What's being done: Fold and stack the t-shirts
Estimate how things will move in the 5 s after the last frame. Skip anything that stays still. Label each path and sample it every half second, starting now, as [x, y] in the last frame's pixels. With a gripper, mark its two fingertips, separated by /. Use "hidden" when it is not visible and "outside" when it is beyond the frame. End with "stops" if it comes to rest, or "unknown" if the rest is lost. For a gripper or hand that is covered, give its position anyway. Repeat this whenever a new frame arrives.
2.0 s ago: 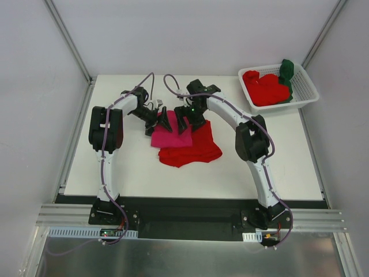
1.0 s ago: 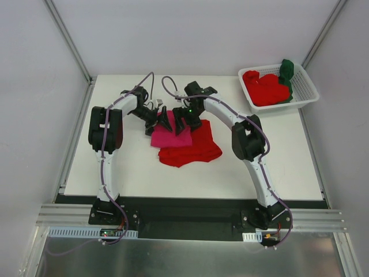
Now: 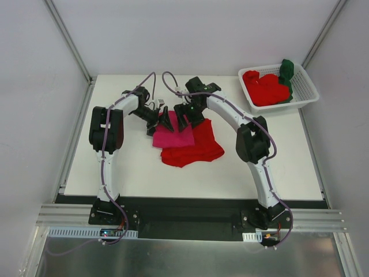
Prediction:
robot's left gripper: [164, 137]/[175, 130] [164, 137]/[175, 130] [165, 137]/[174, 131] [165, 137]/[174, 131] [169, 134]/[170, 134] [170, 130]/[170, 130] stops
robot's right gripper: [180, 132]/[191, 128] [183, 135]/[194, 131] [180, 137]/[190, 134] [180, 135]/[190, 132] [186, 133]/[187, 133] [187, 129]/[187, 129] [186, 130]/[187, 130] [182, 133]/[192, 128] [183, 135]/[196, 127] [185, 150]/[198, 145] [177, 141]/[190, 138]

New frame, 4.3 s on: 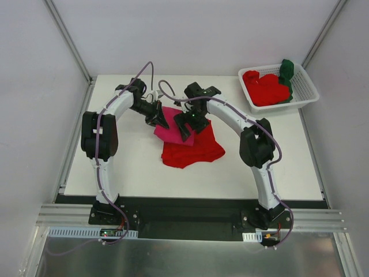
folded pink t-shirt: [175, 126] [175, 127] [175, 128] [175, 128] [174, 128] [174, 128] [175, 124] [180, 124] [186, 129] [191, 134] [192, 134]
robot's left gripper: [169, 128]/[170, 127] [169, 128]/[170, 127] [170, 128]/[170, 128] [171, 130]/[172, 130] [171, 130]/[171, 129] [172, 130]/[172, 130] [172, 130]/[172, 129] [173, 126]/[174, 126] [181, 134]/[181, 134] [188, 142]/[188, 142] [189, 140]/[190, 140]
robot's right gripper: [184, 141]/[197, 134] [180, 149]/[193, 145] [179, 144]/[192, 141] [181, 146]/[195, 143] [177, 138]/[190, 138] [180, 137]/[184, 138] [183, 134]/[184, 134] [188, 129]/[189, 128] [196, 134]/[197, 134] [204, 140]/[204, 140] [206, 137]/[206, 137]

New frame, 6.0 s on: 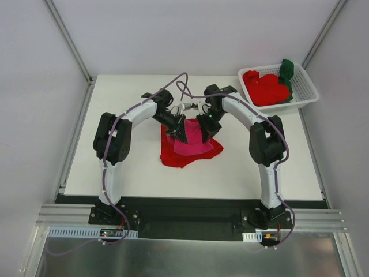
folded pink t-shirt: [191, 138] [191, 139] [190, 140] [189, 140] [189, 140] [183, 136] [185, 133] [186, 133] [187, 132] [189, 130] [191, 129]
folded red t-shirt: [189, 143] [189, 143] [189, 143] [189, 143] [189, 143] [184, 136] [185, 132] [185, 132] [186, 132] stops
robot's left gripper: [187, 145]/[187, 145] [183, 146]/[188, 145] [170, 150]/[182, 150] [160, 128]/[173, 134] [116, 111]/[132, 115] [97, 106]/[117, 114] [97, 110]/[117, 117] [101, 117]/[119, 124] stops
robot's right gripper: [205, 142]/[205, 142] [201, 142]/[210, 139] [203, 132]/[217, 123] [192, 130]/[204, 121] [186, 140]/[194, 128] [179, 143]/[185, 127] [187, 135]/[193, 118] [188, 128]/[196, 111] [195, 130]/[202, 114] [201, 126]/[209, 111] [201, 118]/[212, 102]

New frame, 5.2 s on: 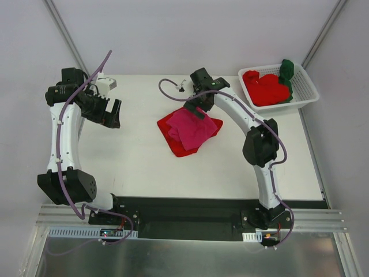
robot's right gripper: [201, 116]/[212, 101] [203, 120]/[211, 105] [204, 114]/[214, 98] [189, 122]/[198, 107] [184, 130]/[190, 117] [181, 138]/[182, 123] [183, 146]/[180, 132] [175, 139]/[175, 124] [196, 130]/[197, 113] [190, 127]/[192, 111] [190, 125]/[194, 109]

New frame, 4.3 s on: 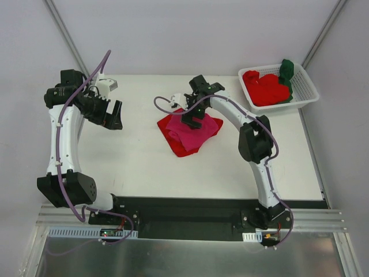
folded pink t-shirt: [192, 129] [191, 127] [191, 125] [191, 124] [191, 124] [191, 124] [192, 126] [197, 129] [207, 133] [225, 139] [245, 143]
folded red t-shirt: [189, 130] [188, 129] [188, 126] [188, 125] [188, 125] [188, 125] [189, 126] [193, 129] [204, 133] [222, 140] [243, 142]
robot's right gripper: [192, 129]/[194, 113] [190, 129]/[192, 113] [190, 118]/[195, 102] [199, 121]/[195, 103] [200, 123]/[191, 107] [191, 124]/[181, 109] [194, 133]/[183, 119] [196, 133]/[186, 119] [207, 140]/[200, 126] [221, 146]/[220, 132] [243, 149]/[241, 135]

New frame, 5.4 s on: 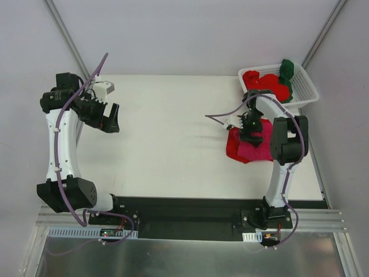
folded pink t-shirt: [258, 140] [258, 140] [262, 142] [270, 149] [280, 160] [283, 162] [283, 163] [282, 163] [282, 164] [283, 167] [285, 174]
folded red t-shirt: [255, 140] [255, 140] [260, 142] [268, 149] [278, 160] [280, 163] [279, 163] [279, 163] [279, 163] [281, 167] [284, 174]
robot's right gripper: [256, 146]/[254, 131] [245, 134]/[242, 118] [243, 143]/[243, 129] [255, 158]/[255, 144] [262, 169]/[264, 155] [263, 163]/[266, 149] [282, 157]/[286, 141] [286, 163]/[290, 148] [287, 167]/[291, 153] [286, 170]/[295, 158] [289, 177]/[298, 165]

